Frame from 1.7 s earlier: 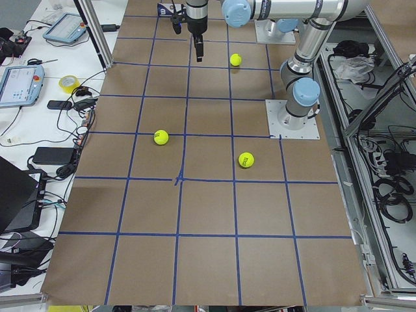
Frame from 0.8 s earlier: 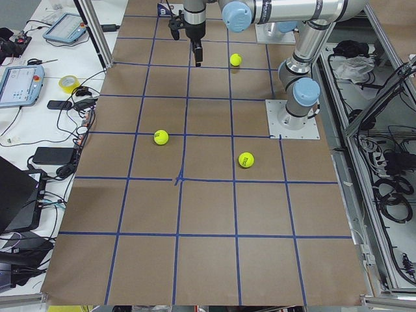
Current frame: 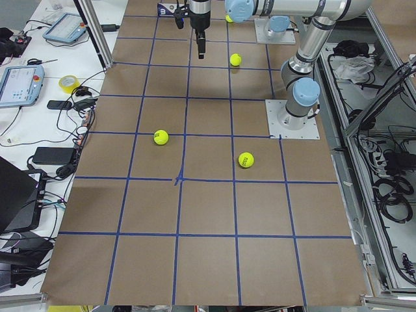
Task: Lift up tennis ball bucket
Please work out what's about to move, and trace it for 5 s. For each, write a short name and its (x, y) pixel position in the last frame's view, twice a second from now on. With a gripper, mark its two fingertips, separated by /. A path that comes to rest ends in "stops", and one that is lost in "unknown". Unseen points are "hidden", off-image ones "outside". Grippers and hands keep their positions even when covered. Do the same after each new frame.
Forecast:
robot's right gripper: outside outside (175, 7)/outside (174, 13)/(175, 5) (175, 16)/(176, 8) (175, 18)/(176, 10) (175, 19)/(177, 11) (175, 19)/(176, 11) (175, 20)/(176, 13) (174, 18)/(175, 11) (173, 15)/(174, 9)

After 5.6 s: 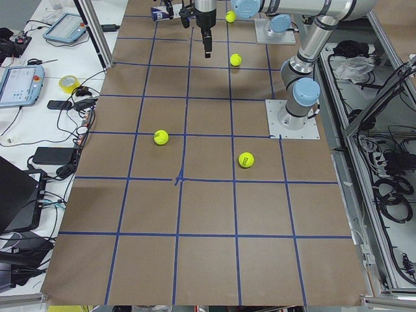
white and blue tennis ball can: (166, 12) (165, 21) (166, 33) (171, 49) (176, 64) (179, 75) (180, 79) stops
robot's left gripper: (208, 59)/(205, 46) (207, 60)/(204, 47) (204, 67)/(204, 53) (204, 70)/(205, 56) (204, 73)/(204, 58) (204, 73)/(205, 59) (205, 73)/(205, 59) (204, 73)/(204, 59) (204, 73)/(204, 59) (202, 73)/(202, 58) (193, 77)/(194, 61)
robot's right gripper: (172, 23)/(169, 18) (170, 36)/(164, 31) (172, 51)/(163, 46) (178, 63)/(168, 59) (185, 76)/(174, 73) (188, 79)/(176, 77) (192, 80)/(177, 78) (193, 80)/(178, 77) (192, 71)/(177, 68) (189, 46)/(174, 42) (192, 14)/(179, 10)

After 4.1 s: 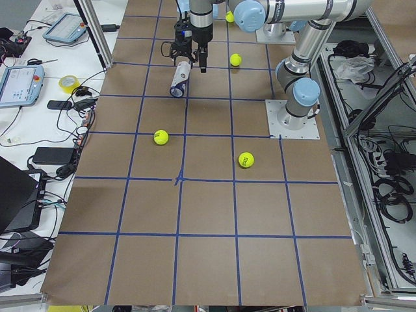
robot's left gripper: (204, 73)/(204, 59) (202, 73)/(202, 58) (191, 77)/(192, 62) (178, 84)/(180, 67) (173, 89)/(175, 72) (173, 92)/(173, 75) (177, 94)/(177, 77) (181, 92)/(181, 76) (180, 86)/(180, 82) (172, 76)/(172, 73) (164, 62)/(164, 62)
robot's right gripper: (192, 69)/(177, 66) (189, 42)/(174, 38) (192, 11)/(179, 8) outside outside outside outside stops

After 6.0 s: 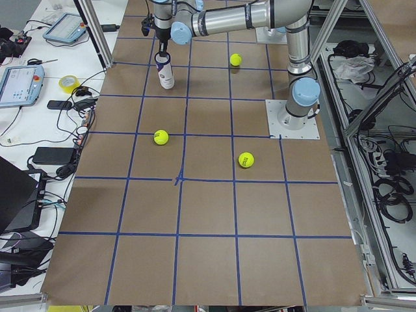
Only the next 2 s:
robot's left gripper: (164, 58)/(164, 58) (165, 60)/(167, 52) (166, 53)/(168, 40) (174, 45)/(175, 31) (183, 52)/(186, 39)

